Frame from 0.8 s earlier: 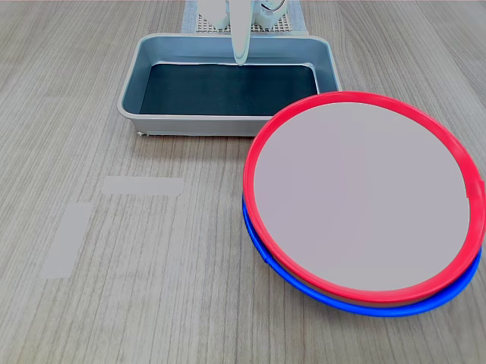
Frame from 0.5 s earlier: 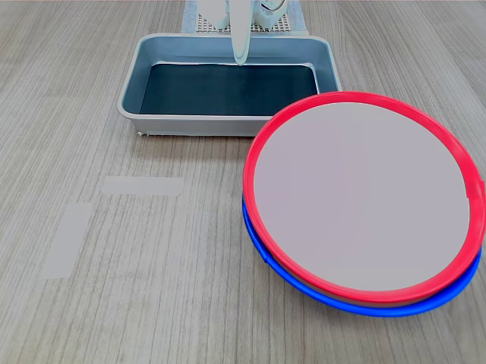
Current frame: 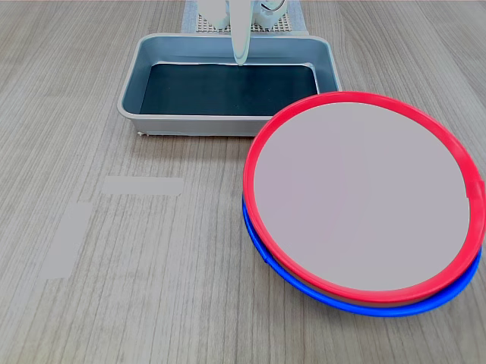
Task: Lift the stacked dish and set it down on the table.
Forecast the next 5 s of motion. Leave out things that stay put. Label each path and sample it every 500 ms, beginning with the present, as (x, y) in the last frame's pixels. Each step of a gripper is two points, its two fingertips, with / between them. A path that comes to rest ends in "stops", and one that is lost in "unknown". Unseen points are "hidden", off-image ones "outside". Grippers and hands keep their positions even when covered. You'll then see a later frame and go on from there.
white bowl with red rim: (364, 199) (364, 199) (364, 199) (364, 199) (364, 199) (364, 198) (372, 180) (369, 122) (120, 147) (114, 187) (112, 199)
white robot gripper: (241, 64)/(240, 58) (241, 64)/(240, 58) (259, 63)/(266, 59) (283, 61)/(298, 60) (300, 79)/(320, 83) (303, 113)/(319, 120) (306, 102)/(317, 108) (298, 45)/(305, 52) (134, 67)/(130, 72) (119, 109)/(115, 113) (124, 126)/(120, 131)

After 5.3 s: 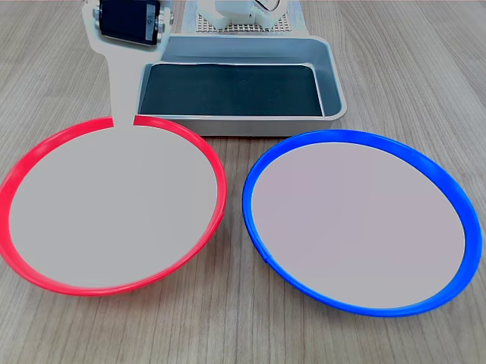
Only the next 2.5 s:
white robot gripper: (127, 136)/(124, 141) (141, 124)/(138, 135) (196, 69)/(194, 71) (246, 21)/(246, 14) (236, 45)/(235, 39) (229, 64)/(227, 58)

